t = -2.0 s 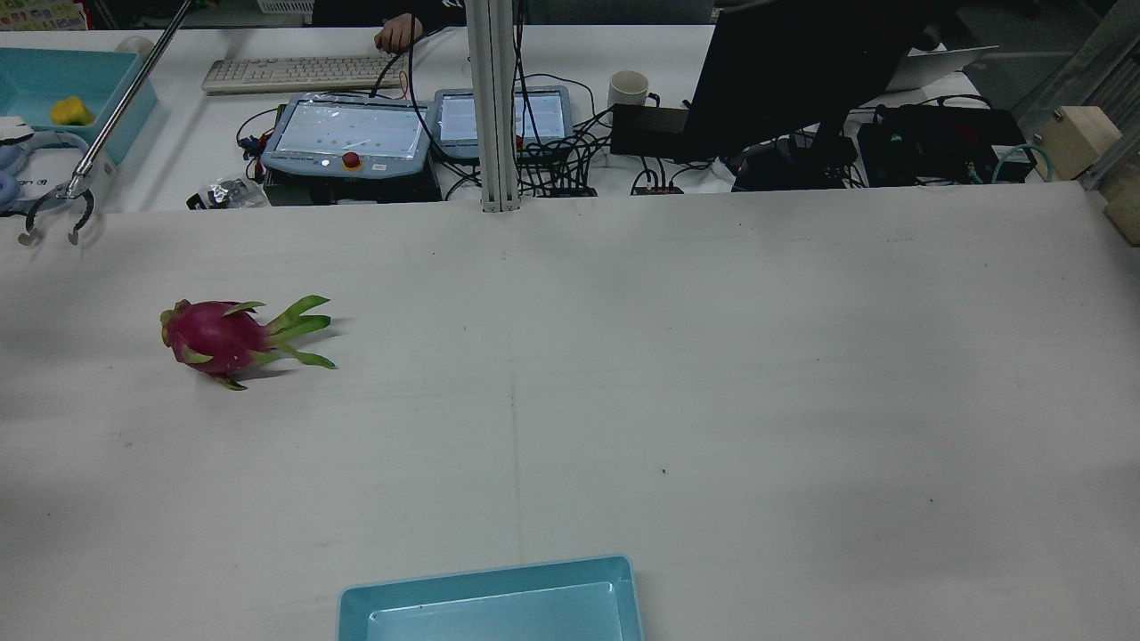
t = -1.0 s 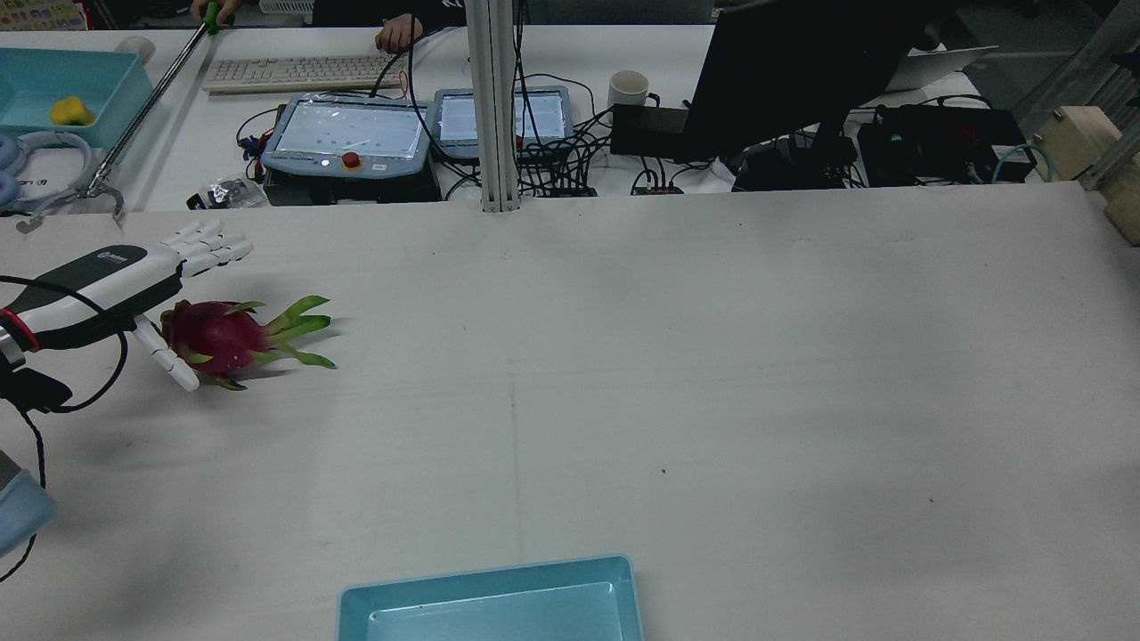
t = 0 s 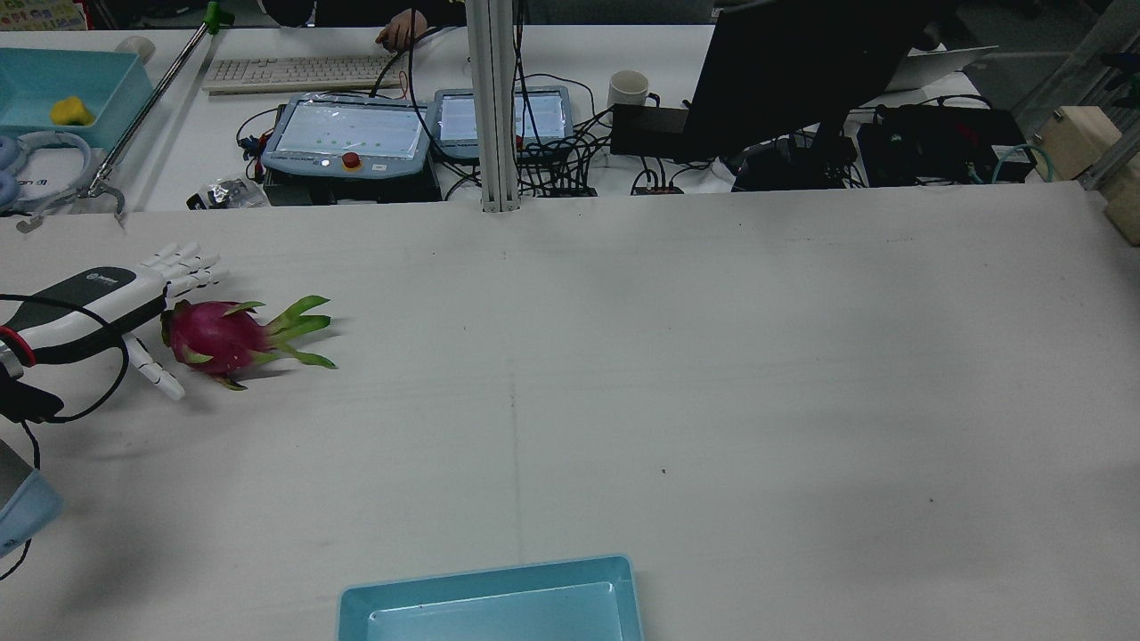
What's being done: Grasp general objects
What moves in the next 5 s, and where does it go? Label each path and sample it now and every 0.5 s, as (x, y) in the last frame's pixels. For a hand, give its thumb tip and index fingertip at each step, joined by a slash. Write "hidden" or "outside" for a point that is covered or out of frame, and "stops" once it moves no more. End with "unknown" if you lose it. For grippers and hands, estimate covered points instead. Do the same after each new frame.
pink dragon fruit: (232, 338) (228, 344) (226, 354) (243, 339) (255, 350) (255, 350) (255, 349) (264, 347) (264, 351) (229, 383) (216, 394)
white five-fingered robot hand: (180, 395)/(223, 278) (178, 395)/(201, 312) (177, 396)/(180, 335) (198, 353)/(184, 331) (191, 337)/(184, 338) (206, 368)/(231, 287) (208, 375)/(260, 249) (250, 408)/(296, 290) (253, 408)/(304, 289) (249, 410)/(256, 335) (263, 395)/(231, 347)

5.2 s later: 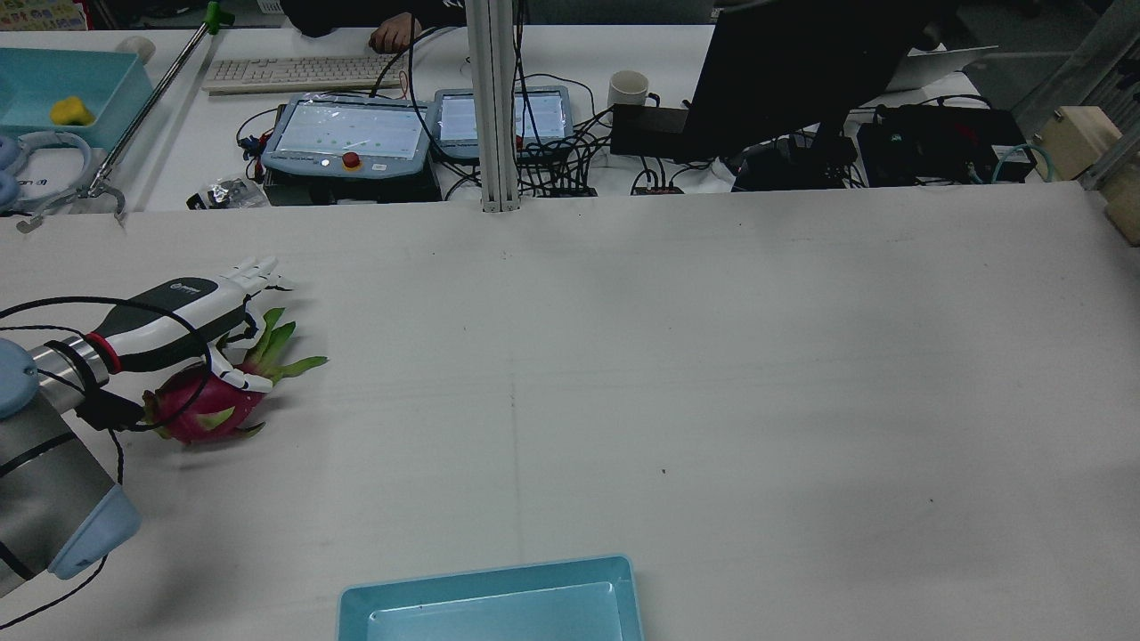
pink dragon fruit: (216, 394) (214, 394) (214, 394) (214, 394) (214, 393) (214, 390) (214, 388) (208, 390) (207, 390) (203, 394) (191, 406)
white five-fingered robot hand: (271, 386)/(226, 345) (259, 357)/(232, 349) (257, 380)/(259, 346) (248, 419)/(296, 329) (236, 435)/(301, 319) (217, 449)/(290, 328) (197, 455)/(284, 326) (149, 472)/(267, 335) (141, 473)/(262, 336) (154, 471)/(252, 342) (161, 471)/(219, 369)

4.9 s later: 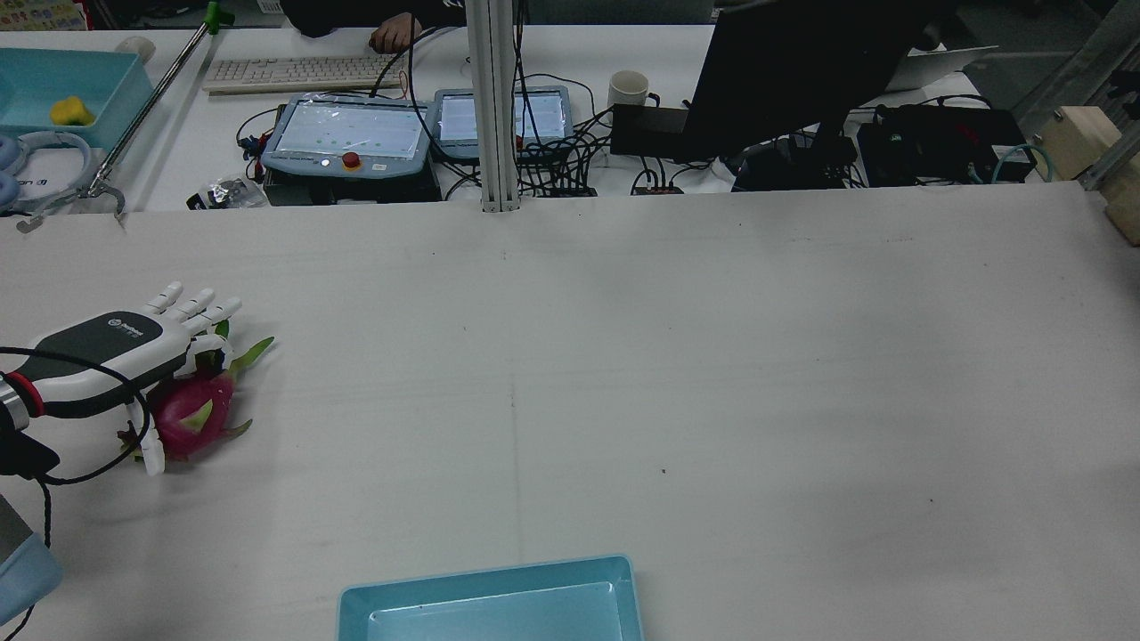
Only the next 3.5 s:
pink dragon fruit: (194, 404) (182, 411) (199, 400) (237, 391) (334, 401) (374, 466) (414, 540) (453, 613)
white five-fingered robot hand: (157, 472)/(223, 369) (171, 468)/(208, 370) (190, 458)/(226, 358) (228, 447)/(267, 347) (316, 449)/(377, 353) (338, 516)/(434, 417) (365, 568)/(475, 512) (393, 621)/(516, 606)

